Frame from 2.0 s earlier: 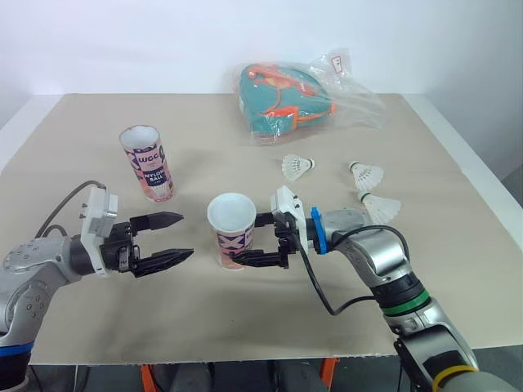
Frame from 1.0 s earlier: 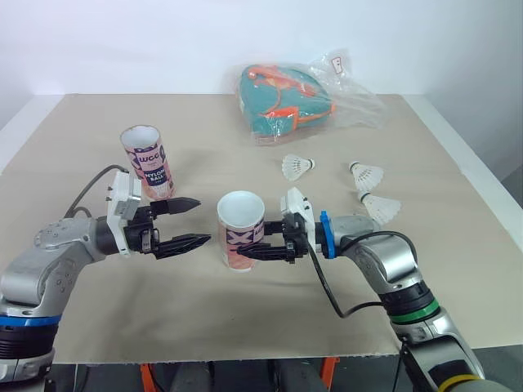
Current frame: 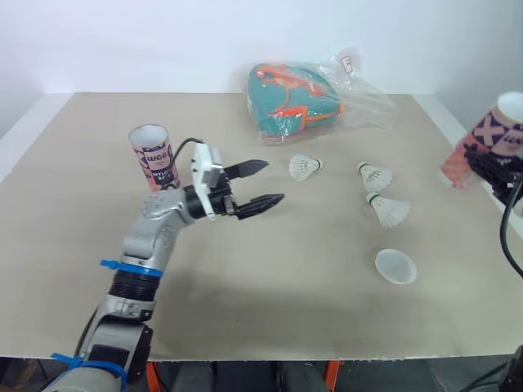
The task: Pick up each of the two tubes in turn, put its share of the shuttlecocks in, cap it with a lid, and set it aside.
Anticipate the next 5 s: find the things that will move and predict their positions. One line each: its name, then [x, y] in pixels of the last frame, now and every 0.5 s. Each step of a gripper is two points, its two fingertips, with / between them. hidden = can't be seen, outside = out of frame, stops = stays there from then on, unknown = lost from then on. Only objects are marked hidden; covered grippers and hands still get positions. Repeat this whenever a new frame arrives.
pink shuttlecock tube: [488, 142] [482, 167] [476, 192] [474, 202] stops
left gripper: [269, 163]/[285, 195] [274, 168]/[289, 201] [278, 174]/[293, 207] [277, 178]/[291, 211] [256, 194]/[273, 222] [229, 203]/[248, 227] [166, 197]/[193, 211] [134, 200]/[165, 206] [135, 194]/[167, 197] [142, 185]/[175, 186] [149, 176]/[182, 175]
right gripper: [484, 144]/[464, 152] [479, 174]/[455, 178] [474, 204]/[446, 204] [476, 228]/[444, 228] [407, 204]/[382, 216] [326, 181]/[307, 200] [272, 190]/[256, 212] [255, 197]/[241, 221] [261, 196]/[246, 221] [271, 195]/[254, 219] [280, 193]/[262, 217]

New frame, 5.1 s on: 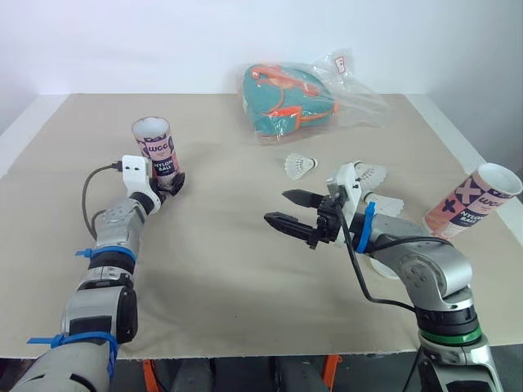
pink shuttlecock tube: [158, 154] [160, 154] [163, 153] [166, 161] [169, 183] [173, 204] [174, 205] [177, 206] [181, 212] [185, 223] [189, 225]
white shuttlecock: [300, 167] [300, 167] [300, 167] [301, 167] [304, 168] [307, 168] [320, 165] [321, 160] [291, 158] [240, 171] [222, 191]
left gripper: [150, 174]/[184, 173] [150, 171]/[182, 176] [150, 169]/[180, 178] [152, 174]/[179, 189] [159, 191]/[178, 213] [166, 207]/[177, 237] [167, 208]/[178, 237] [170, 209]/[180, 238] [173, 216]/[182, 245] [177, 229]/[184, 258] [180, 231]/[186, 259]
right gripper: [282, 193]/[264, 216] [282, 188]/[261, 207] [281, 183]/[259, 198] [286, 178]/[262, 189] [298, 174]/[275, 181] [311, 170]/[287, 174] [322, 168]/[305, 172] [319, 165]/[308, 171] [297, 165]/[290, 171] [258, 181]/[250, 190] [241, 194]/[236, 211]

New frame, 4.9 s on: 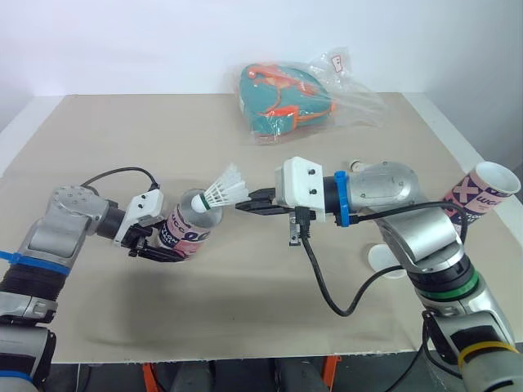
pink shuttlecock tube: [189, 225] [192, 225] [194, 228] [196, 229] stops
white shuttlecock: hidden hidden [382, 207] [382, 207] [382, 207] [386, 206] [323, 197] [254, 191] [231, 206] [208, 220] [208, 220]
white shuttlecock: [369, 175] hidden [369, 175] [369, 175] [369, 175] [369, 175] [369, 175] [369, 175] hidden hidden [379, 179]
left gripper: [180, 230]/[186, 259] [182, 232]/[188, 261] [185, 234]/[191, 263] [187, 235]/[193, 264] [188, 235]/[194, 264] [188, 235]/[194, 264] [189, 235]/[194, 263] stops
right gripper: [242, 197]/[235, 207] [237, 180]/[239, 229] [352, 165]/[328, 193] [388, 205]/[358, 220] [395, 212]/[366, 222] [387, 210]/[373, 213] [328, 204]/[319, 209] [270, 198]/[263, 208] [270, 192]/[264, 212] [269, 185]/[266, 216] [357, 196]/[338, 206]

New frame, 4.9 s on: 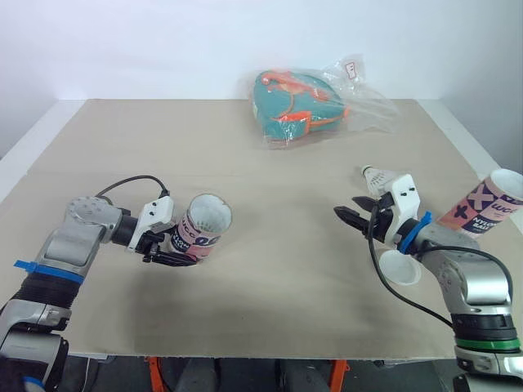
pink shuttlecock tube: [200, 229] [200, 229] [200, 229] [200, 229] [200, 229] [200, 229] [204, 229] [216, 232] [229, 235] [238, 237] [237, 236]
white shuttlecock: [379, 179] [379, 179] [379, 179] [366, 168] [336, 166] [250, 198] [229, 212] [236, 217] [243, 222] [247, 225] hidden
left gripper: [191, 234]/[198, 263] [191, 234]/[199, 263] [191, 234]/[198, 263] [191, 234]/[198, 263] [191, 234]/[198, 264] [192, 234]/[199, 263] [195, 235]/[202, 264] [208, 239]/[212, 267] [220, 242]/[223, 270] [228, 244]/[230, 271] [228, 243]/[229, 271]
right gripper: [351, 198]/[333, 209] [378, 189]/[356, 196] [375, 177]/[359, 189] [361, 170]/[350, 177] [332, 172]/[326, 176] [259, 203]/[251, 214] [242, 206]/[235, 226] [248, 203]/[244, 217] [254, 200]/[253, 209] [252, 210]/[253, 216] [237, 227]/[240, 233]

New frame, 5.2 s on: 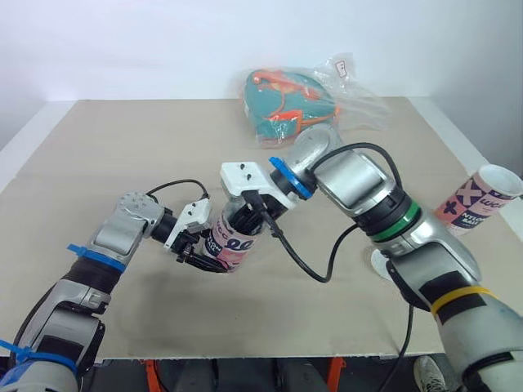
pink shuttlecock tube: [235, 235] [238, 234] [246, 234] [262, 243] [265, 247] [263, 248] [261, 248] [262, 248] stops
white shuttlecock: hidden hidden [251, 218] [262, 226] [266, 235] [264, 234] [261, 234] [264, 234] hidden hidden hidden
round white plastic lid: [395, 265] [395, 265] [395, 265] [395, 265] [395, 265] [395, 265] [389, 269] [315, 217] [270, 226] stops
left gripper: [226, 243]/[228, 271] [230, 243]/[235, 270] [242, 243]/[248, 272] [267, 253]/[275, 283] [269, 255]/[275, 283] [266, 256]/[272, 284] stops
right gripper: [230, 226]/[234, 232] [230, 219]/[234, 225] [293, 177]/[293, 183] [382, 219]/[378, 240] [395, 237]/[389, 255] [394, 247]/[390, 258] [387, 251]/[384, 257] [309, 192]/[307, 198] [257, 204]/[258, 211] [257, 207]/[259, 214] [257, 208]/[260, 215]

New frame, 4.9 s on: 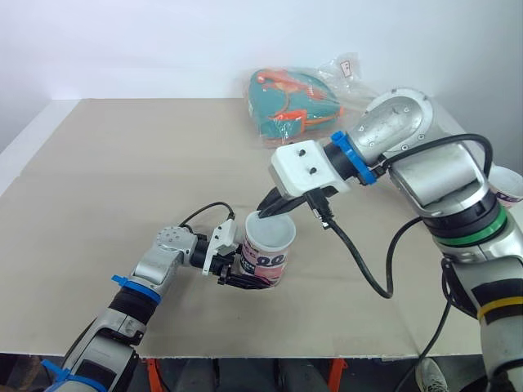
round white plastic lid: [270, 229] [269, 229] [268, 229] [267, 229] [265, 229] [266, 229] [275, 231] [271, 232] [270, 232] [265, 231] [258, 224]
left gripper: [266, 257]/[271, 286] [265, 257]/[270, 286] [264, 257]/[269, 287] [264, 257]/[269, 287] [263, 257]/[268, 286] [267, 257]/[272, 285] [274, 252]/[279, 290] [268, 252]/[264, 292] [232, 238]/[229, 275] [211, 243]/[207, 283] [212, 234]/[211, 276]
right gripper: [257, 209]/[259, 216] [261, 202]/[263, 209] [265, 195]/[268, 201] [261, 215]/[264, 220] [252, 232]/[255, 237] [269, 197]/[277, 223] [317, 160]/[321, 212] [319, 189]/[314, 232] [315, 219]/[306, 257] [283, 238]/[281, 277] [267, 241]/[262, 279]

